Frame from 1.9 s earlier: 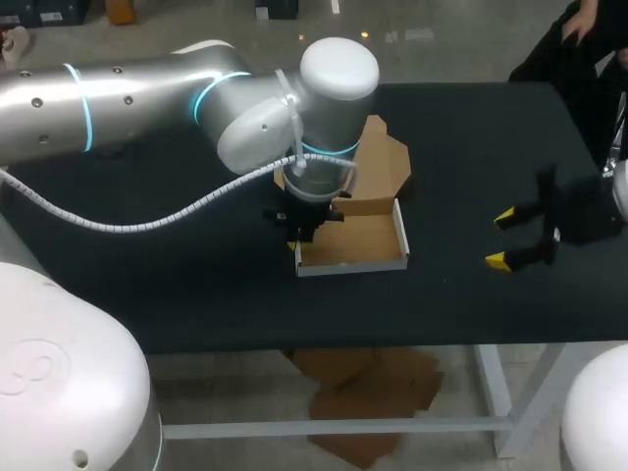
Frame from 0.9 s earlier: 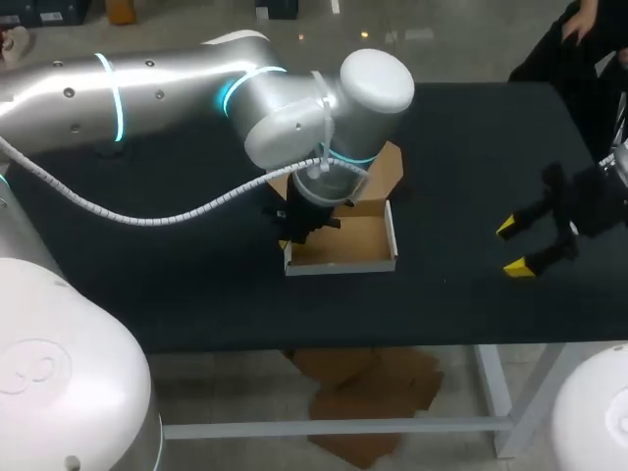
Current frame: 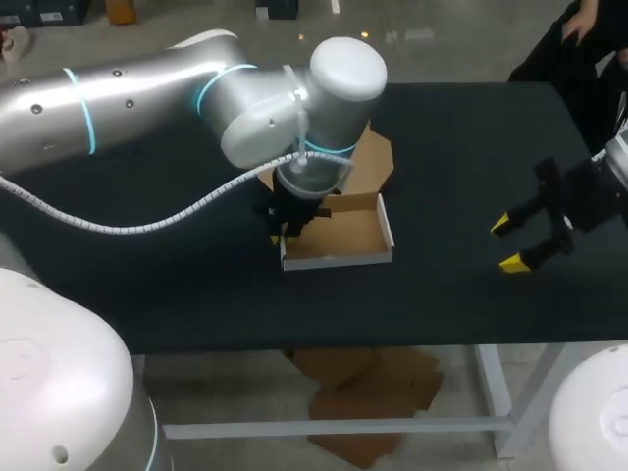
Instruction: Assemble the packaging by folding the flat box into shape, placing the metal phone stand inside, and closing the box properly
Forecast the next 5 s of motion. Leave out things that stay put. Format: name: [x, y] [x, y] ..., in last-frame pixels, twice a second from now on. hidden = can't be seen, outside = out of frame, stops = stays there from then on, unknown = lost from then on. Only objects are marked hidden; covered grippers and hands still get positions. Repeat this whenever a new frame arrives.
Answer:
robot's left gripper: [280, 236] [279, 236] [282, 231] [261, 230] [233, 248] [204, 253] [186, 248] [170, 240] [160, 241] stops
robot's right gripper: [504, 245] [503, 245] [502, 244] [504, 241] [510, 240] [533, 238] [545, 230] [562, 226] [567, 217] stops

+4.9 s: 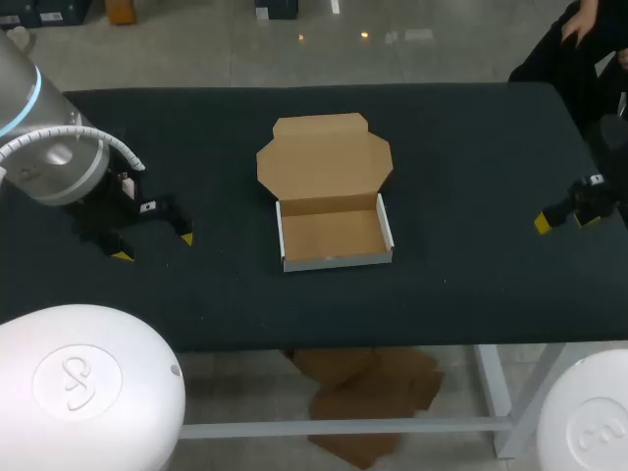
robot's left gripper: [156, 243] [156, 243] [156, 243] [156, 243] [160, 243] [149, 238] [135, 228] [124, 218] [113, 208] stops

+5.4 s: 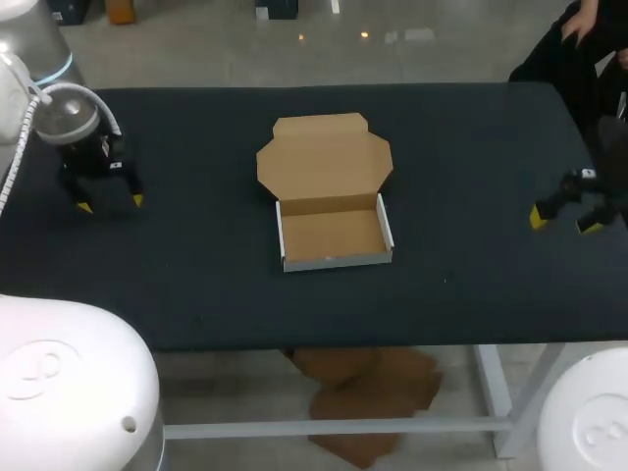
robot's left gripper: [112, 200] [108, 193] [106, 182] [105, 173] [105, 166] [103, 158] [103, 152] [105, 147] [107, 144] stops

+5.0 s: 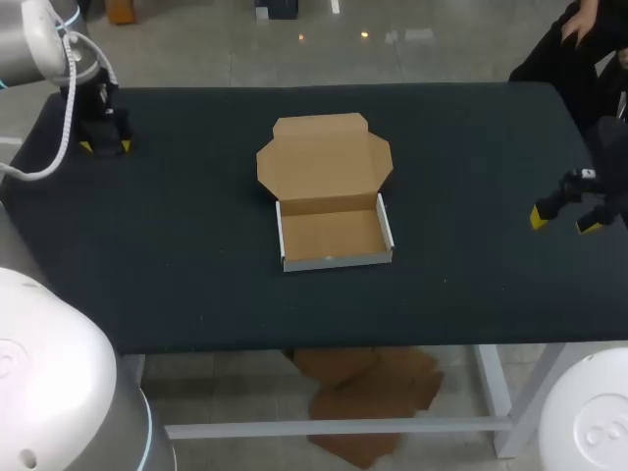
dark metal phone stand: [110, 144] [109, 144] [109, 144] [108, 144] [102, 144] [99, 147] [98, 152] [107, 159] [115, 167] [142, 179] [172, 188]
robot's left gripper: [107, 143] [108, 142] [108, 141] [108, 141] [101, 134] [97, 137] [98, 142] [110, 150] [111, 154] [145, 170] [180, 180]
robot's right gripper: [563, 223] [563, 223] [563, 223] [563, 223] [563, 223] [563, 223] [557, 208] [548, 223] [552, 221] [530, 220] [516, 227]

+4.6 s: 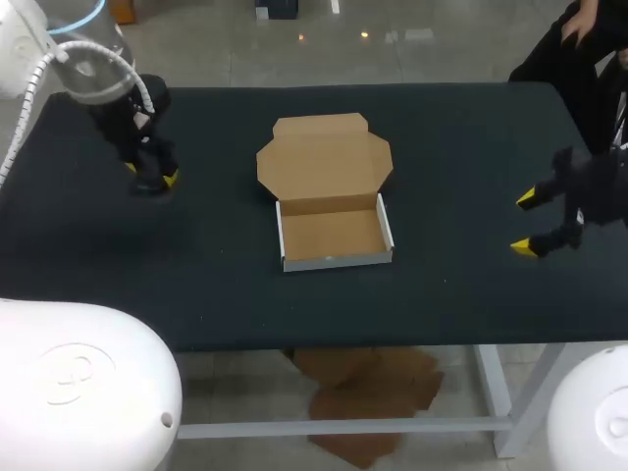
dark metal phone stand: [150, 181] [177, 190] [200, 192] [242, 204] [273, 212] [300, 217] [328, 223] [331, 227] stops
robot's left gripper: [155, 171] [185, 183] [207, 183] [249, 196] [291, 210] [319, 212] [335, 214] [336, 218] [334, 222] [333, 226] [332, 220]
robot's right gripper: [524, 223] [513, 225] stops

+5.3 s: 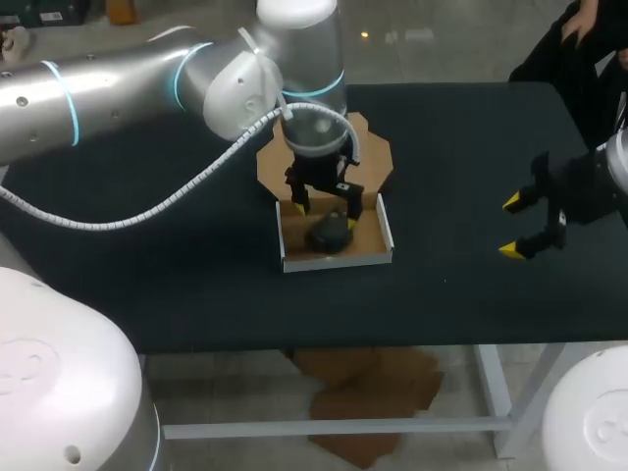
cardboard box: [328, 191] [328, 191] [328, 191] [328, 191] [328, 191] [329, 201] [331, 214] [333, 222] stops
dark metal phone stand: [330, 233] [330, 233] [330, 233] [330, 233] [330, 233] [331, 243] [333, 256] [335, 264] stops
robot's left gripper: [328, 212] [324, 213] [328, 221] [334, 235] [339, 248] [340, 268] [340, 284] [340, 290] [343, 266] [311, 243] [262, 225]

